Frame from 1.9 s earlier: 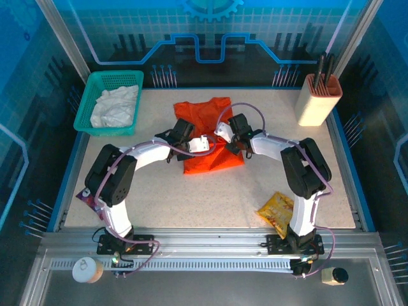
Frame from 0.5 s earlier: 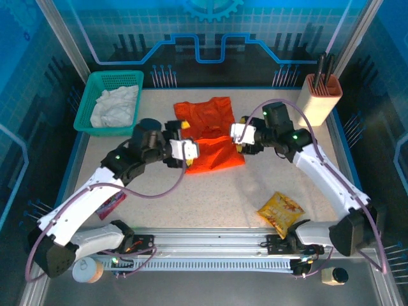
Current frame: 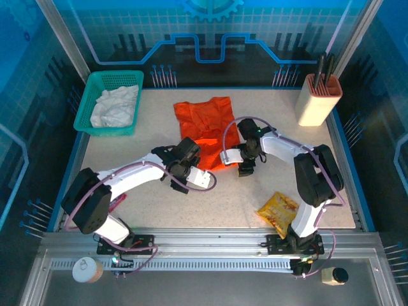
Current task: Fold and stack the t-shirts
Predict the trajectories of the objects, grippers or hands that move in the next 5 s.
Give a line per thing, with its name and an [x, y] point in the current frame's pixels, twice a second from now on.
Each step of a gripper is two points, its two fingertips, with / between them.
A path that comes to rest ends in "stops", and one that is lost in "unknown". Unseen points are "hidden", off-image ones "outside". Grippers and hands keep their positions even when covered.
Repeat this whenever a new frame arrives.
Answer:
red-orange t-shirt: [208, 136] [208, 136] [208, 137] [211, 140] [212, 147] [210, 159] [213, 166] [213, 165] [213, 164] [213, 159] [214, 154]
robot's left gripper: [188, 160]/[180, 179] [188, 160]/[181, 178] [188, 159]/[181, 176] [184, 167]/[182, 173] [182, 162]/[182, 162] [174, 170]/[174, 170] [171, 170]/[171, 170] [182, 143]/[182, 143] [183, 139]/[183, 139] [185, 138]/[185, 138] [186, 128]/[187, 133]
robot's right gripper: [238, 174]/[234, 158] [240, 171]/[236, 156] [240, 171]/[237, 161] [237, 167]/[236, 166] [234, 177]/[234, 177] [236, 187]/[236, 186] [238, 183]/[238, 183] [241, 161]/[242, 161] [239, 149]/[239, 149] [238, 149]/[238, 148] [238, 142]/[244, 136]

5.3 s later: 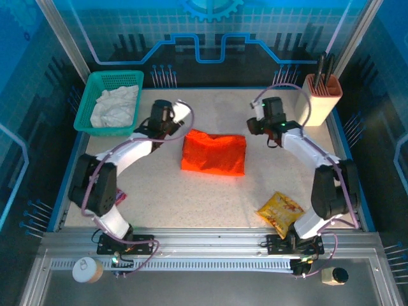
red-orange t-shirt: [214, 154] [214, 154] [214, 154] [215, 153] [216, 152] [215, 153] [215, 155] [216, 147] [215, 131] [214, 110] [212, 107]
robot's left gripper: [158, 107]/[168, 116] [149, 105]/[155, 106] [197, 147]/[197, 147] [190, 134]/[190, 134] [191, 138]/[191, 138] [174, 125]/[183, 124] [172, 157]/[182, 155] [184, 156]/[186, 156] [183, 134]/[183, 134] [183, 114]/[184, 114] [182, 114]/[183, 114]
robot's right gripper: [251, 124]/[262, 120] [250, 132]/[255, 134] [234, 144]/[235, 144] [235, 144]/[235, 144] [236, 144]/[237, 145] [235, 149]/[246, 152] [237, 165]/[248, 168] [239, 164]/[240, 164] [236, 141]/[237, 141] [234, 120]/[234, 121] [232, 117]/[233, 117]

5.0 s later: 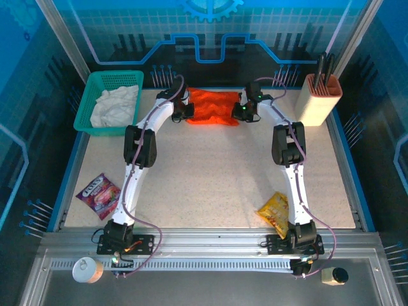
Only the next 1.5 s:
robot's left gripper: [182, 114]/[183, 114] [164, 103]/[184, 103] [121, 96]/[149, 96] [116, 152]/[139, 149]
robot's right gripper: [232, 117]/[233, 117] [232, 105]/[245, 108] [261, 115]/[284, 113] [265, 153]/[287, 150]

